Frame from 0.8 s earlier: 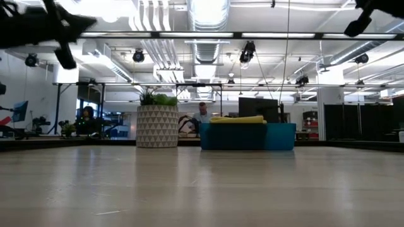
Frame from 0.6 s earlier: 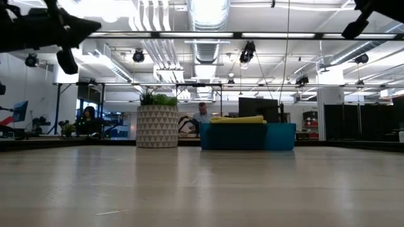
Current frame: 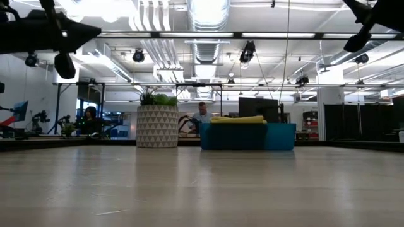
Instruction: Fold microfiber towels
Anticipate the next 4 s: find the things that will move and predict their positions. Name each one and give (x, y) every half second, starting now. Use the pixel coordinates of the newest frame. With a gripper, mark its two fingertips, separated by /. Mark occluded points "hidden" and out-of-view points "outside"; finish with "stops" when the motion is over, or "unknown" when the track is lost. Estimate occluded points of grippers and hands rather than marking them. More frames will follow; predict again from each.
robot's left gripper: (107, 35)/(107, 35) (109, 66)/(109, 66) (110, 83)/(110, 83) (109, 97)/(109, 97) (108, 103)/(108, 103) stops
robot's right gripper: outside (315, 42)/(315, 42) (316, 60)/(316, 60) stops

